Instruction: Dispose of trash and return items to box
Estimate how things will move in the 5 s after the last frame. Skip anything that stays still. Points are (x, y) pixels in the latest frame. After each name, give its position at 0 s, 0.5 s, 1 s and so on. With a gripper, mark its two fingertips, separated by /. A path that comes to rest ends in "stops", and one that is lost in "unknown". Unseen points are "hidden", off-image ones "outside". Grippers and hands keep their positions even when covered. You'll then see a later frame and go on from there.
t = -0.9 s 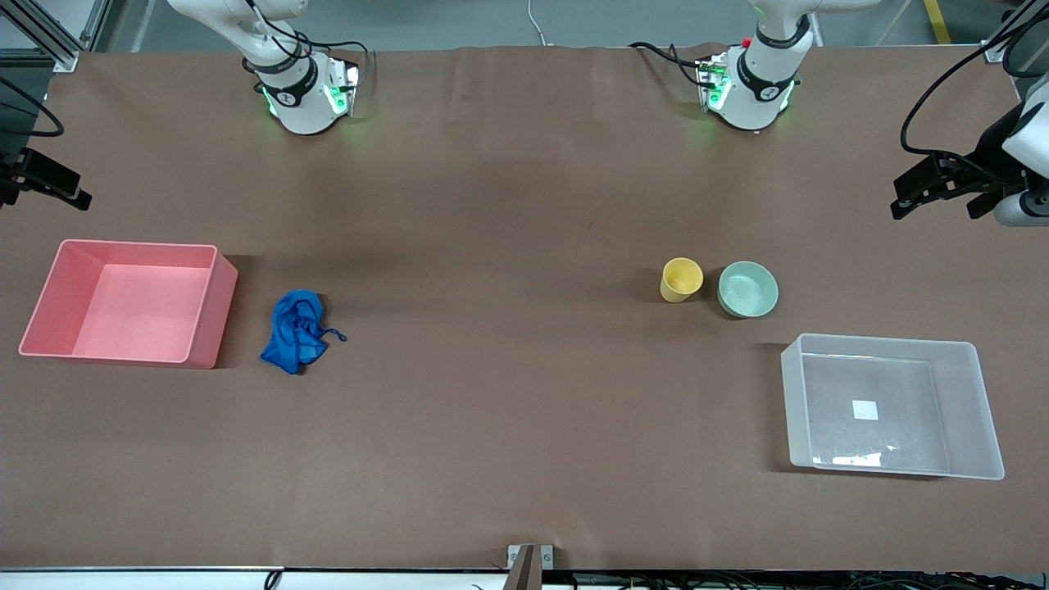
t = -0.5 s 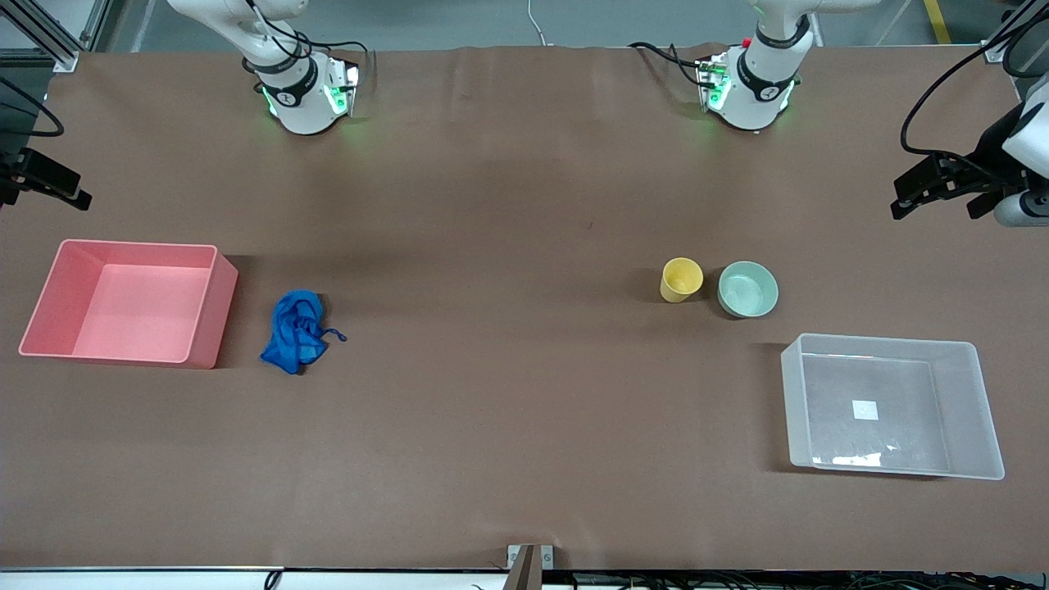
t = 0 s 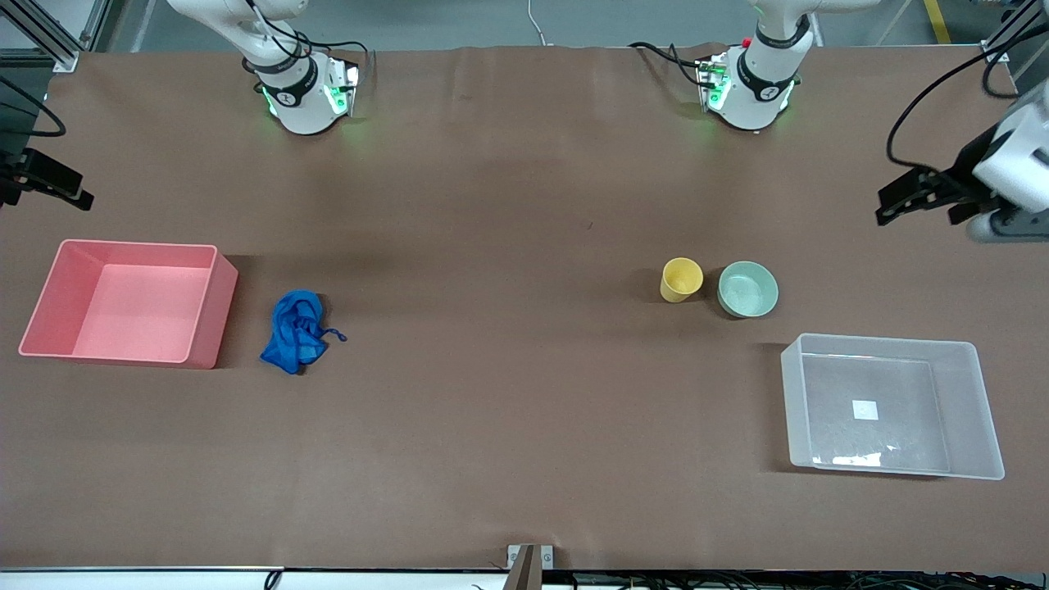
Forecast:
blue cloth: (298, 331) (298, 331) (298, 331) (298, 331) (299, 331) (289, 322) (214, 293) (188, 301) (162, 309) stops
green bowl: (747, 290) (747, 290) (747, 290) (747, 290) (751, 291) (781, 303) (860, 363) (857, 379) (853, 395) stops
robot's left gripper: (880, 221)/(945, 220) (813, 254)/(867, 254) (765, 274)/(809, 275) (749, 286)/(786, 288) (766, 292)/(772, 292) (805, 303)/(806, 303) (899, 370)/(902, 370) (904, 393)/(906, 393) (889, 404)/(891, 404) (882, 405)/(905, 407) (914, 355)/(973, 363)
robot's right gripper: (23, 200)/(89, 204) (153, 285)/(211, 281) (242, 333)/(287, 330) (267, 335)/(308, 331) (284, 331)/(305, 329) (288, 325)/(294, 324) (175, 289)/(182, 289) (73, 295)/(80, 294) (130, 311)/(138, 309) (114, 314)/(154, 308) (118, 289)/(170, 293)

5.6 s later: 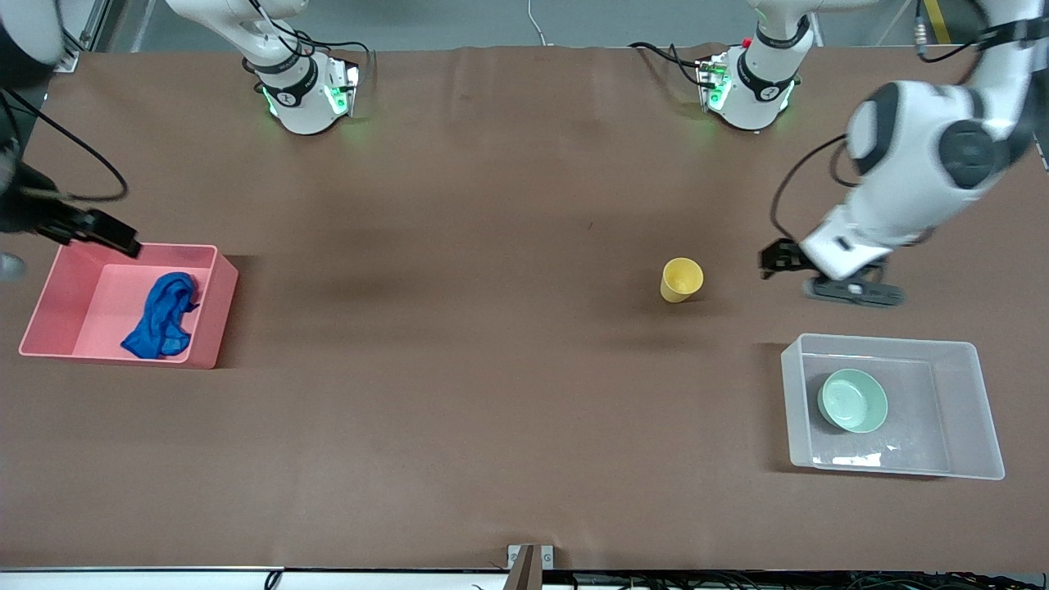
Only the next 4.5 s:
yellow cup: (680, 280) (680, 280) (680, 280) (714, 301) (804, 357) (862, 393) stops
robot's left gripper: (767, 276)/(818, 284) (694, 283)/(736, 291) (684, 282)/(705, 287) (698, 300)/(700, 300) (803, 372)/(805, 372) (891, 401)/(893, 402) (871, 395)/(878, 396) (921, 383)/(967, 393) (927, 275)/(993, 281) (959, 198)/(1037, 207)
robot's right gripper: (76, 241)/(138, 252) (16, 202)/(83, 209) (14, 204)/(84, 207) (13, 202)/(83, 202) (17, 201)/(88, 201) (19, 201)/(89, 202) (19, 201)/(89, 202) (19, 201)/(89, 202) (37, 208)/(104, 209) (39, 208)/(105, 209)

